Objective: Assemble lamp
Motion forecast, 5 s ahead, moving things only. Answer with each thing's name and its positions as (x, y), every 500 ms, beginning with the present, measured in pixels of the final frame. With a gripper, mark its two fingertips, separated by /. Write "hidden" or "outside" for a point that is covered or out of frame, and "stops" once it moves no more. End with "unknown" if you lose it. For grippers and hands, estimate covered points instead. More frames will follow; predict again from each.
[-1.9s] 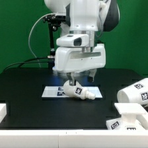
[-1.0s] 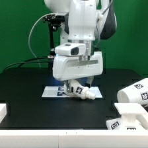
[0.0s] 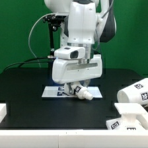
white lamp bulb: (77, 90) (77, 89) (78, 90) (73, 90) (68, 91) (63, 92) (60, 93) (61, 97) stops
gripper: (74, 94)/(83, 92) (73, 93)/(81, 89) (75, 95)/(85, 92) (69, 95)/(75, 91) (72, 96)/(73, 90) (71, 96)/(63, 90) (68, 97)/(57, 91) (69, 99)/(56, 95) (72, 100)/(51, 93) (71, 100)/(50, 93) (77, 83)/(57, 74)

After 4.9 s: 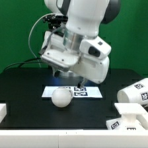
white lamp bulb: (62, 97) (62, 97) (60, 97) (58, 96) (55, 96) (51, 95) (48, 94) (48, 94) (49, 94) (52, 95) (54, 96)
gripper: (78, 88)/(58, 78) (61, 78)/(44, 71) (57, 81)/(51, 74) (52, 80)/(56, 74) (47, 79)/(67, 76) (48, 79)/(71, 78) (45, 80)/(68, 81) (43, 81)/(66, 82) (43, 79)/(65, 79) (39, 84)/(61, 85) (41, 88)/(62, 88)

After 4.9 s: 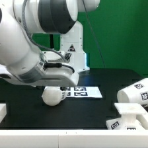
white lamp bulb: (54, 96) (54, 96) (54, 96) (55, 96) (56, 96) (56, 96) (66, 87) (80, 76) (93, 66) (101, 62) (116, 63)
gripper: (41, 88)/(62, 88) (41, 92)/(62, 93) (44, 93)/(64, 95) (44, 93)/(64, 95) (44, 94)/(64, 96) (46, 94)/(63, 95) (56, 84)/(74, 84) (63, 78)/(83, 77) (80, 60)/(104, 57) (82, 60)/(107, 58) (110, 56)/(135, 56)

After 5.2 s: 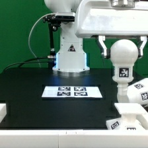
white lamp bulb: (124, 64) (128, 71) (132, 78) (129, 85) (131, 87) (131, 88) (131, 88) (127, 85) (129, 85) (129, 87) (129, 87)
white lamp base: (129, 121) (129, 121) (129, 121) (125, 119) (127, 119) (127, 119) (127, 119) (126, 118) stops
gripper: (110, 56)/(135, 56) (121, 65)/(144, 66) (119, 70)/(142, 70) (117, 77)/(138, 77) (117, 79)/(142, 79) (116, 75)/(143, 75) (119, 79)/(147, 79) (127, 78)/(141, 79) (134, 77)/(134, 77) (132, 66)/(137, 66) (119, 70)/outside

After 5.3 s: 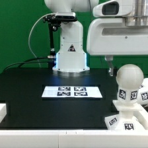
white lamp bulb: (129, 87) (129, 87) (129, 88) (130, 88) (133, 88) (131, 90) (130, 90) (130, 90) (131, 90) stops
white lamp base: (126, 118) (126, 118) (126, 118) (128, 120) stops
gripper: (117, 75)/outside (114, 81)/(146, 80) (117, 81)/(143, 81) (115, 80)/(141, 82) (123, 80)/(142, 83) (123, 81)/(135, 85) (122, 78)/outside (119, 78)/outside (118, 84)/outside (120, 83)/(146, 81) (121, 81)/(146, 83)

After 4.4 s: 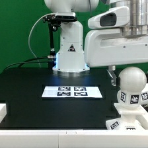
gripper: (120, 84)/(145, 81) (120, 82)/(146, 83) (124, 81)/(143, 84) (117, 82)/outside (116, 84)/outside (120, 85)/(143, 83) (117, 83)/(145, 84) (119, 82)/(141, 86) (118, 81)/(141, 87) (115, 85)/(147, 86) (116, 82)/(145, 79)

